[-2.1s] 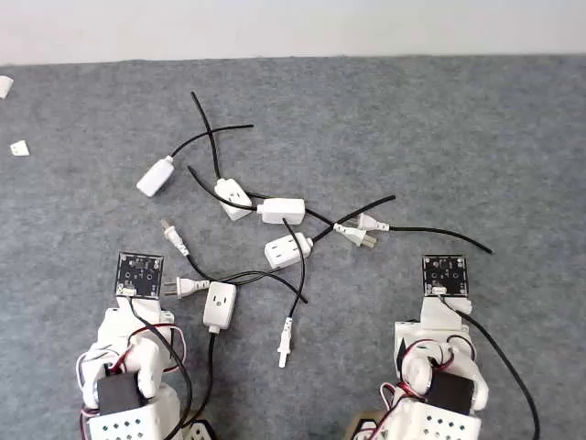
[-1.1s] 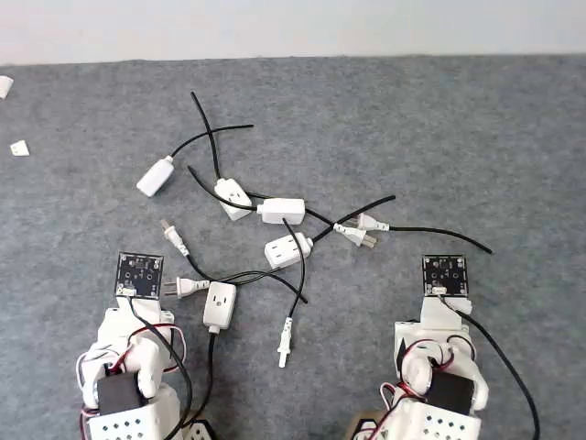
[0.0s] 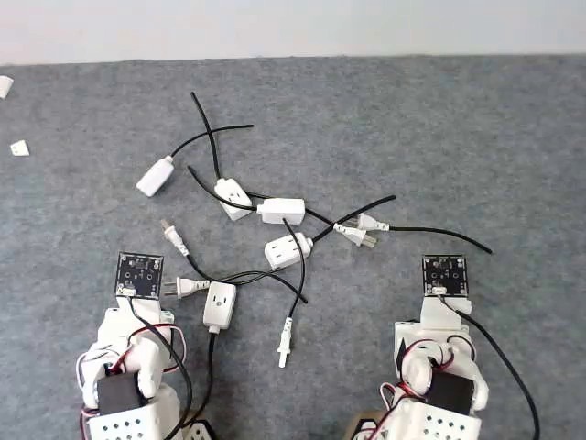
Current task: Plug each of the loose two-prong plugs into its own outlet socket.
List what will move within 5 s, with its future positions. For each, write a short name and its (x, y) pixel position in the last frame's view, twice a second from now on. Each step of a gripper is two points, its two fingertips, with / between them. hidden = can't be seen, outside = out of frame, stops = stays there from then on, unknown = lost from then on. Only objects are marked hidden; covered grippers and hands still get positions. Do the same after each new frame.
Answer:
white outlet socket with black cord: (219, 312) (219, 312) (219, 312) (219, 312) (219, 312) (219, 312) (219, 312) (219, 312) (216, 311) (209, 306) (221, 291)
left gripper: (146, 317)/(156, 318) (146, 317)/(156, 318) (146, 317)/(156, 318) (144, 314)/(153, 315) (133, 301)/(143, 300) (147, 292)/(160, 293) (175, 294)/(198, 299) (196, 299)/(232, 309) (198, 299)/(233, 310) (195, 298)/(225, 302) (206, 283)/(236, 288)
right gripper: (417, 324)/(426, 324) (417, 324)/(426, 324) (416, 323)/(425, 323) (415, 314)/(425, 313) (422, 291)/(433, 289) (417, 292)/(427, 291) (412, 302)/(422, 301) stops

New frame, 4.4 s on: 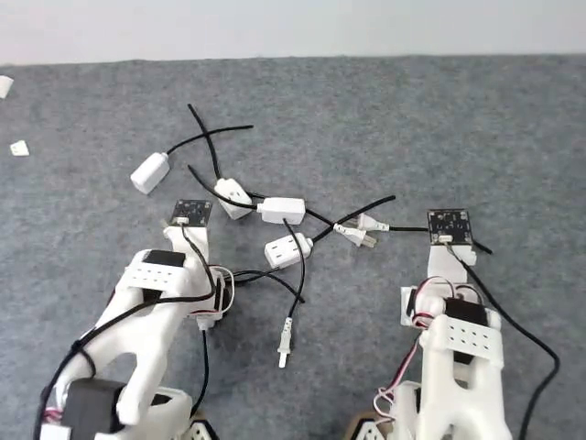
white outlet socket with black cord: (207, 309) (219, 294) (230, 280) (242, 265) (239, 279) (214, 289) (202, 296) (202, 296) (202, 296) (197, 296) (191, 297)
left gripper: (192, 301)/(223, 305) (204, 286)/(234, 291) (215, 271)/(245, 277) (227, 257)/(256, 262) (222, 269)/(252, 272) (197, 270)/(227, 273) (186, 266)/(220, 269) (185, 277)/(219, 281) (185, 289)/(219, 292) (180, 288)/(213, 292) (175, 288)/(207, 291)

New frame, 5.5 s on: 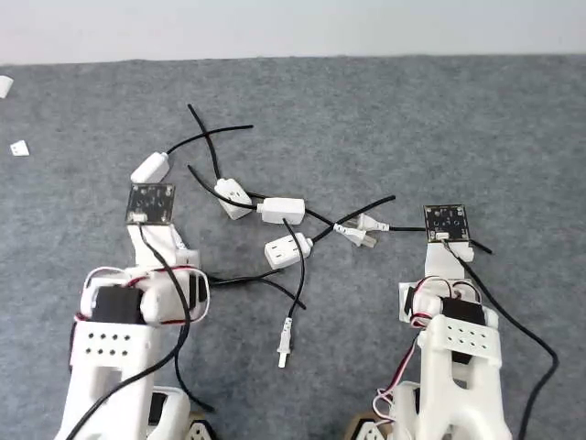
white outlet socket with black cord: (185, 297) (201, 302) (233, 311) stops
white two-prong plug with black cord: (287, 332) (287, 332) (287, 332) (287, 332) (287, 332) (287, 332) (287, 332) (288, 331) (290, 331) (312, 313) (363, 269)
left gripper: (170, 287)/(201, 291) (188, 292)/(218, 297) (218, 301)/(249, 307) (218, 297)/(251, 302) (213, 300)/(263, 308) (205, 296)/(255, 298) (199, 291)/(248, 288) (192, 285)/(244, 277) (188, 279)/(240, 268) (184, 276)/(235, 263) (180, 277)/(230, 264)
right gripper: (411, 302)/(421, 302) (401, 287)/(411, 287) (355, 293)/(365, 291) (362, 289)/(372, 287) (332, 309)/(343, 304) (305, 327)/(317, 319) (287, 339)/(303, 328) (282, 342)/(301, 329) (284, 340)/(300, 330) (306, 322)/(320, 316) (357, 280)/(370, 278)

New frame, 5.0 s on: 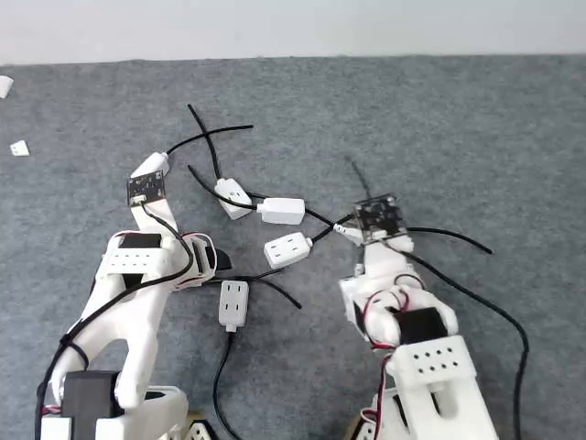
white two-prong plug with black cord: (363, 269) (376, 290) stops
left gripper: (180, 277)/(230, 264) (180, 277)/(230, 264) (180, 277)/(230, 264) (181, 277)/(231, 266) (182, 277)/(232, 267) (182, 277)/(232, 267) (183, 277)/(232, 267) (187, 279)/(235, 271) (190, 280)/(237, 273) (190, 280)/(237, 273) (192, 283)/(238, 278)
right gripper: (357, 280)/(370, 278) (368, 297)/(382, 297) (367, 291)/(387, 291) (367, 290)/(387, 291) (367, 290)/(387, 291) (368, 289)/(387, 290) (369, 286)/(385, 287) stops

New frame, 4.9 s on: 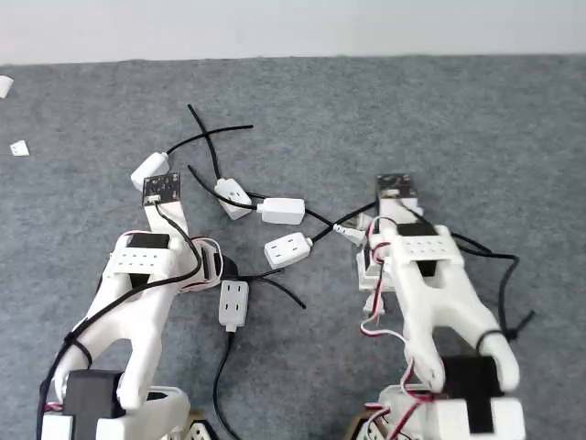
white outlet socket with black cord: (233, 311) (229, 317) (224, 324) (234, 328) (265, 317) (269, 313) stops
white two-prong plug with black cord: (376, 293) (375, 291) (375, 288) (375, 284) (379, 280) (379, 280) (381, 276) (354, 261) (305, 268) (273, 285) (267, 289)
left gripper: (190, 280)/(237, 273) (200, 295)/(240, 297) (211, 311)/(243, 320) (222, 314)/(251, 324) (251, 300)/(281, 307) (255, 293)/(290, 300) (213, 280)/(250, 284) (170, 291)/(208, 292) (168, 291)/(196, 295) (179, 282)/(194, 291) (188, 294)/(199, 305)
right gripper: (371, 287)/(383, 287) (370, 285)/(382, 285) (369, 282)/(381, 282) (370, 279)/(382, 279) (374, 275)/(385, 275) (374, 275)/(385, 275) (375, 271)/(387, 271) (348, 261)/(361, 259) (299, 271)/(312, 265) (267, 288)/(279, 281) (262, 292)/(274, 285)

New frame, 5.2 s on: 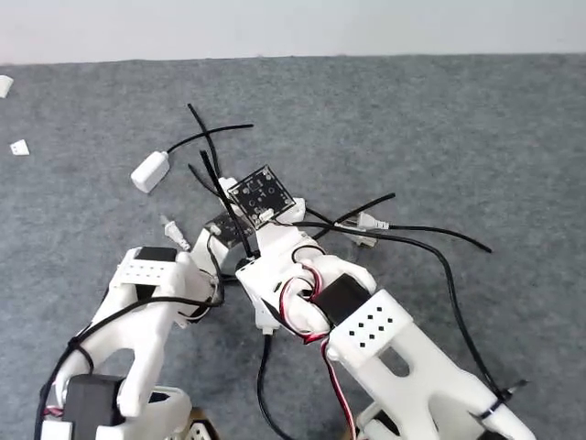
white outlet socket with black cord: (268, 313) (268, 313) (268, 313) (268, 313) (268, 313) (269, 314) (269, 317) (269, 320) (282, 310) (348, 262) (463, 277)
white two-prong plug with black cord: (266, 290) (268, 286) (275, 280) (277, 279) (276, 279) (272, 284) (268, 290) (264, 296) (278, 290) (350, 235) (472, 248)
left gripper: (191, 300)/(202, 312) (185, 294)/(199, 303) (168, 274)/(183, 276) (157, 260)/(172, 259) stops
right gripper: (260, 293)/(272, 286) (263, 290)/(275, 283) (269, 283)/(281, 277) (271, 282)/(283, 276) (270, 282)/(282, 277) (267, 287)/(279, 281) (263, 293)/(275, 286) (259, 300)/(271, 293) (273, 294)/(284, 287) (344, 237)/(356, 234) (465, 247)/(478, 250)

